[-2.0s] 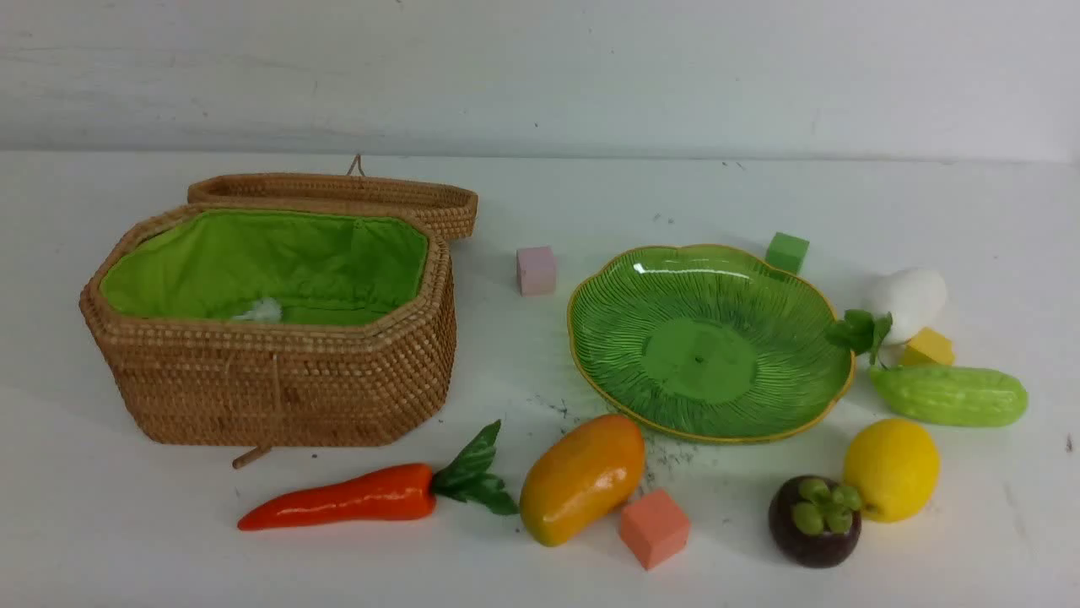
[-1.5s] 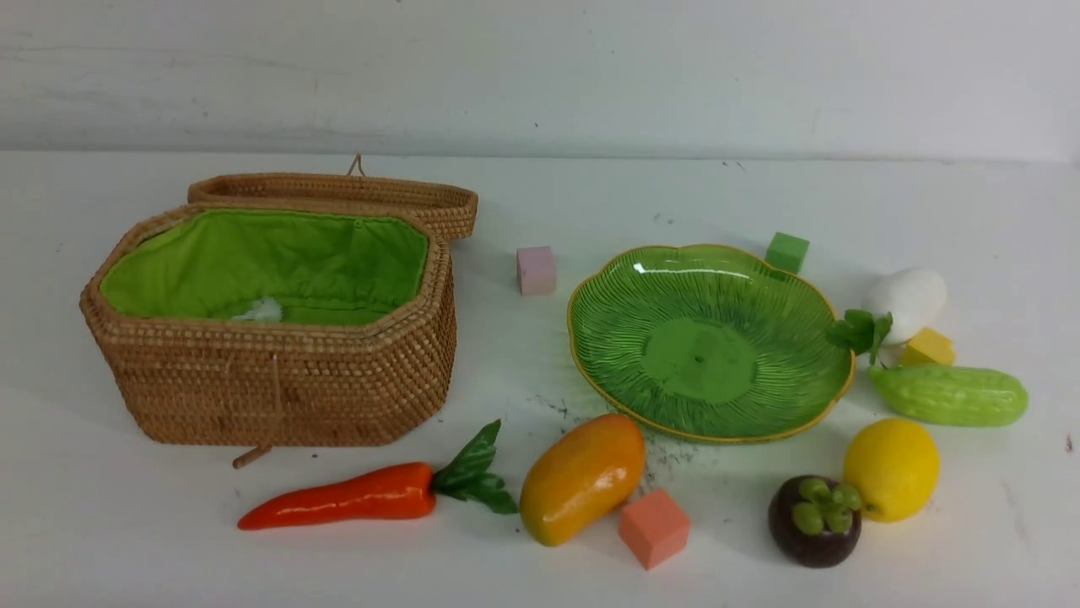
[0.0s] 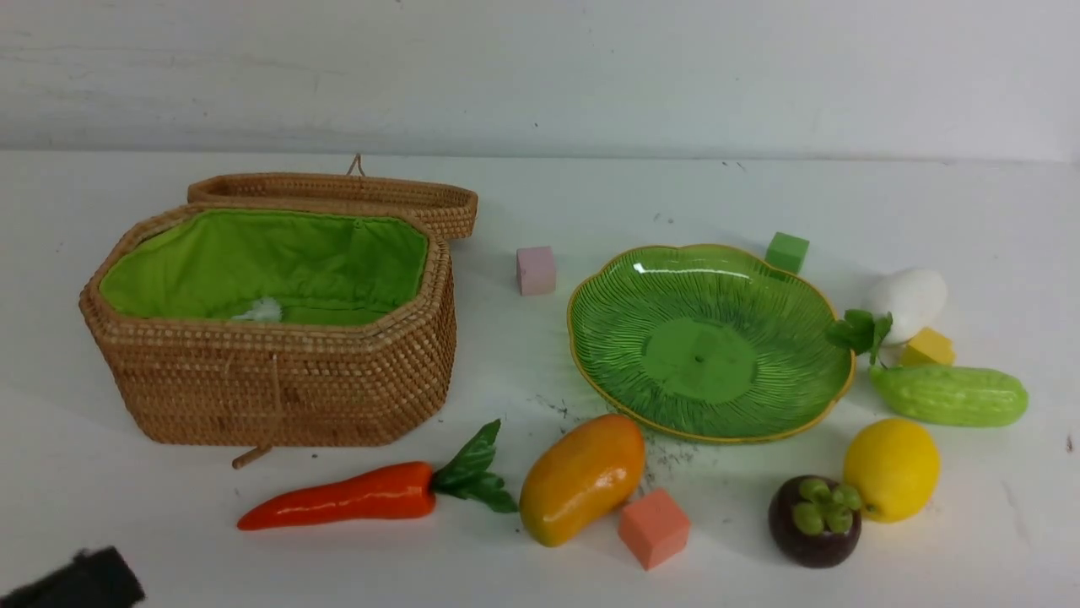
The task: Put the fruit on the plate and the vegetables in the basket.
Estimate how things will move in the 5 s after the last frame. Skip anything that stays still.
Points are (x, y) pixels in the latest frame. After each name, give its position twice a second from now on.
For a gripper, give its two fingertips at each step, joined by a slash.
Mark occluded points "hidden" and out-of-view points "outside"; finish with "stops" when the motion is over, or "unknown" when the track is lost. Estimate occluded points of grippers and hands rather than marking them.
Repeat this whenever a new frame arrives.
orange carrot with green leaves: (381, 491) (381, 491) (381, 491) (381, 491) (381, 491) (377, 505) (352, 431) (312, 264) (285, 237) (310, 319) hidden
robot's left gripper: (117, 571)/(117, 571) (241, 591)/(241, 591) outside (359, 499)/(364, 509) (353, 455)/(379, 515) (361, 503)/(369, 540) (349, 488)/(358, 528) (250, 193)/(262, 242) (247, 204)/(254, 252) (252, 207)/(292, 259) (514, 454)/(514, 454)

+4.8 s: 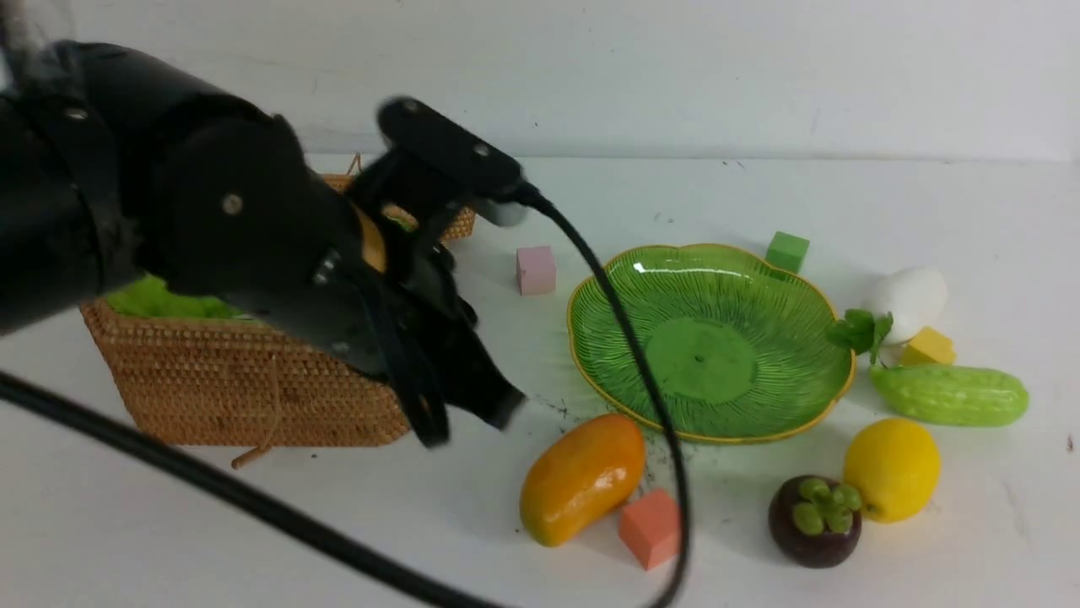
orange mango: (582, 478) (582, 478) (582, 477) (579, 470) (590, 405) (677, 304) (701, 312) (728, 330) (758, 345) (760, 346) (745, 338)
robot's left gripper: (459, 365)/(459, 365) (523, 479)/(530, 483) (561, 461)/(615, 524) (554, 456)/(595, 522) (496, 458)/(542, 517) (656, 271)/(709, 326) (673, 321)/(724, 364) (659, 295)/(718, 341) (599, 185)/(599, 185) (265, 460)/(265, 460) (170, 521)/(170, 521)
robot's right gripper: outside outside outside outside outside outside outside outside outside (923, 505)/(957, 488) (826, 478)/(894, 461)

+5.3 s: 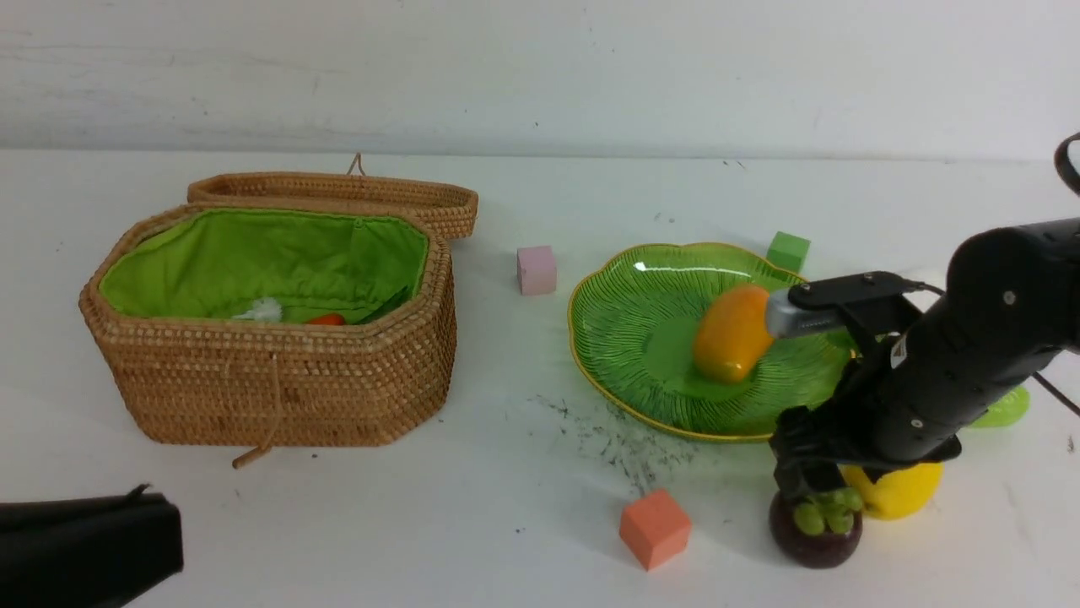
orange mango: (736, 333) (753, 343) (748, 338) (756, 342) stops
dark purple mangosteen: (815, 520) (824, 524) (832, 535) (840, 538) (750, 368) (695, 303) (681, 338) (666, 373) stops
yellow lemon: (891, 469) (905, 469) (911, 475) (922, 468) (917, 465) (913, 464) (913, 464) (913, 464) (920, 468) (928, 490) (763, 255)
robot's left gripper: (173, 526)/(173, 526) (174, 528)/(174, 528) (174, 529)/(174, 529) (174, 529)/(174, 529) (112, 379)/(112, 379) (91, 348)/(91, 348) (108, 385)/(109, 385) (113, 411)/(114, 411) (117, 418)/(118, 419) stops
robot's right gripper: (783, 485)/(858, 463) (766, 500)/(836, 479) (768, 537)/(836, 518) (777, 550)/(842, 532) (676, 280)/(738, 277) (637, 288)/(703, 275) (736, 294)/(774, 286) (976, 450)/(1005, 457) (875, 438)/(964, 481) (875, 472)/(958, 504) (719, 237)/(791, 238)

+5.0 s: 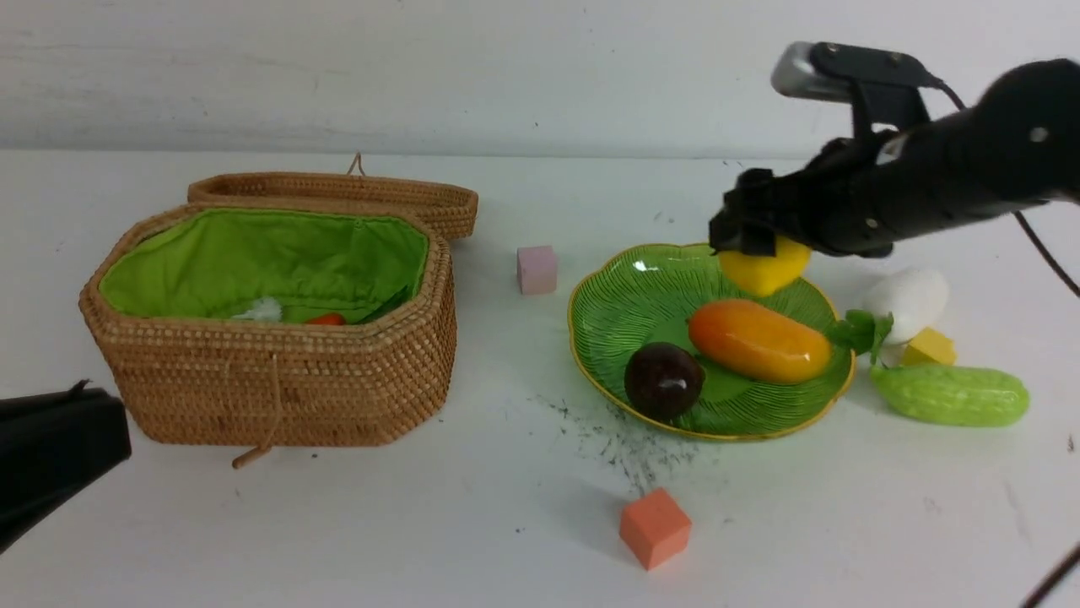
yellow lemon: (763, 255) (676, 304) (644, 324) stops
green cucumber: (950, 393) (950, 393) (950, 393) (950, 393) (950, 393) (935, 402) (739, 276) (544, 150) (430, 193) (336, 278) (317, 296)
robot's left gripper: (118, 420)/(120, 422) (118, 424)/(121, 426) (124, 451)/(127, 453) (202, 603)/(204, 606) outside outside outside (57, 429)/(57, 429) outside (10, 417)/(11, 417) (139, 549)/(139, 549)
robot's right gripper: (719, 237)/(791, 238) (661, 257)/(734, 255) (813, 215)/(837, 210) outside (967, 409)/(1016, 355) (929, 452)/(959, 414) (931, 471)/(967, 452) (589, 232)/(642, 211) (252, 223)/(315, 191) (347, 192)/(402, 142) (889, 136)/(891, 135)

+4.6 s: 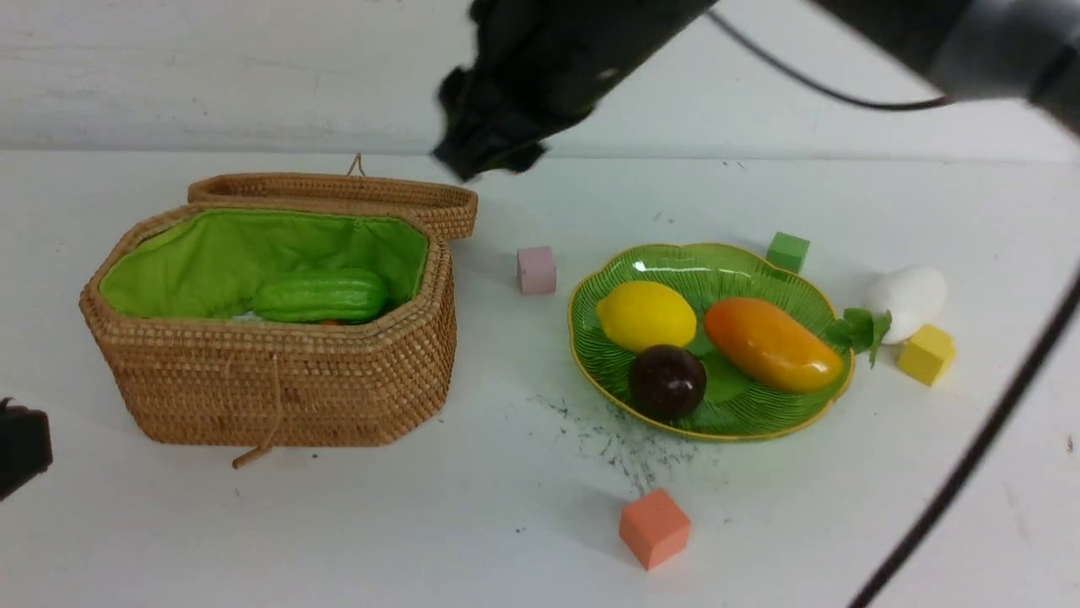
white radish with green leaves: (896, 309) (896, 309) (896, 309) (898, 309) (896, 307) (895, 293) (896, 275) (884, 247) (802, 152) (491, 83) (283, 147)
robot's left gripper: (30, 431)/(30, 431) (149, 563)/(150, 563) (156, 572)/(156, 572) (179, 606)/(179, 606) outside (177, 560)/(177, 560) (177, 536)/(177, 536) (168, 482)/(168, 482) (110, 413)/(111, 413) outside outside
robot's right gripper: (457, 157)/(496, 116) (960, 196)/(966, 195) (906, 249)/(981, 289) (884, 264)/(949, 302) (876, 293)/(932, 326) (866, 271)/(916, 304) (870, 250)/(921, 283) (868, 251)/(919, 284) (772, 69)/(830, 95) (367, 14)/(446, 18) (200, 88)/(285, 75)

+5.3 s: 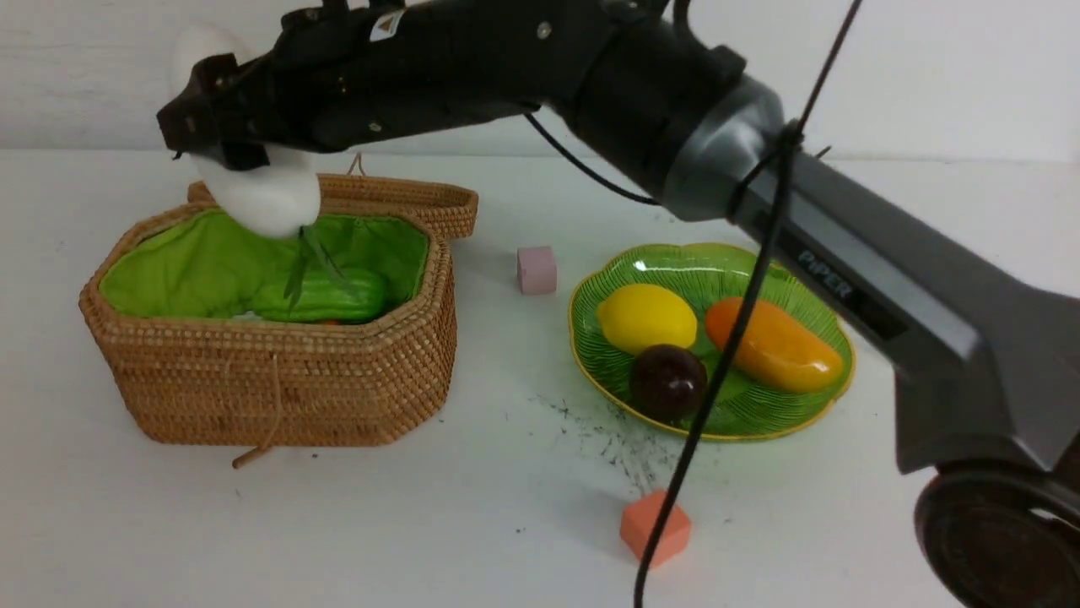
white radish with green leaves: (256, 169) (273, 189) (236, 309) (236, 324) stops
robot's left gripper: outside outside outside outside (27, 549)/(29, 551) outside outside outside outside outside (84, 590)/(84, 590)
robot's right gripper: (175, 124)/(253, 104) (204, 162)/(270, 129) (201, 194)/(274, 154) (438, 164)/(440, 163) (780, 277)/(783, 275) outside outside outside outside stops

